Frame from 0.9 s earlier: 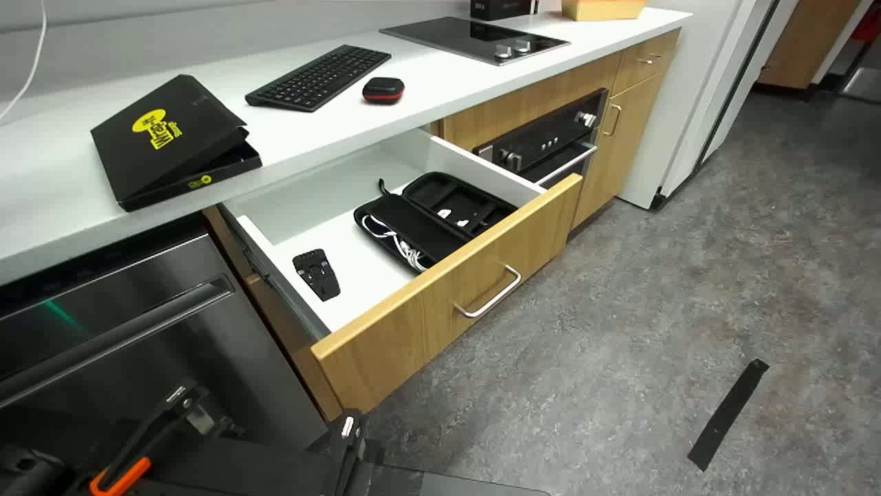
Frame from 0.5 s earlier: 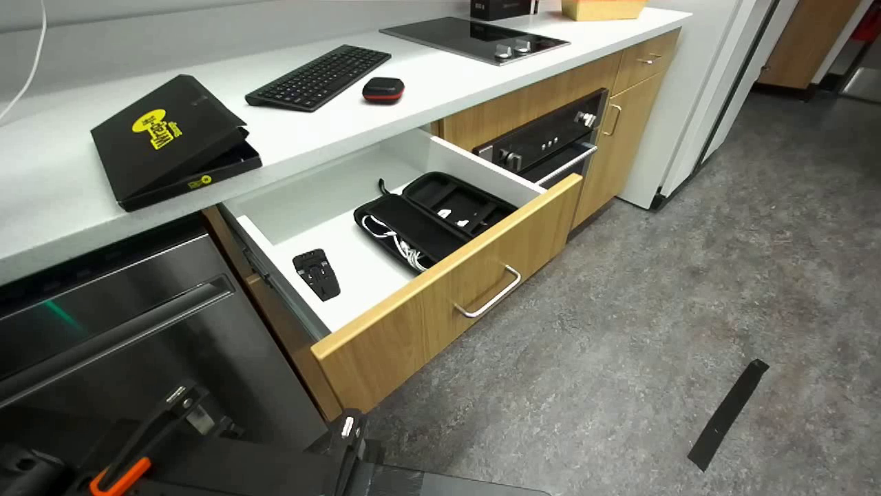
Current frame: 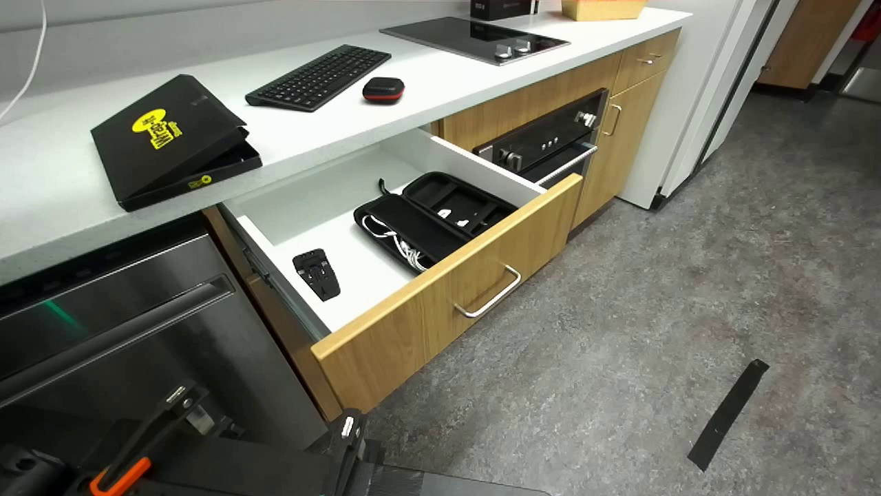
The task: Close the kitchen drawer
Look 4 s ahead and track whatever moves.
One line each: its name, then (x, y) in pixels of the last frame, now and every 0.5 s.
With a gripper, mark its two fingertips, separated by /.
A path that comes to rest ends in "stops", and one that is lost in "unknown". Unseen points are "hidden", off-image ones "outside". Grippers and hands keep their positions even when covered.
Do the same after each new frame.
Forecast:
wooden kitchen drawer: (420, 262) (420, 262) (420, 262) (420, 262) (420, 262) (402, 251) (371, 234) (346, 220) (340, 218)
black robot gripper: outside (348, 43)/(425, 61) (398, 100)/(470, 122) (452, 161)/(518, 188) (510, 225)/(569, 259) (509, 240)/(561, 274) (467, 223)/(512, 251) (433, 210)/(472, 233) (431, 211)/(469, 234)

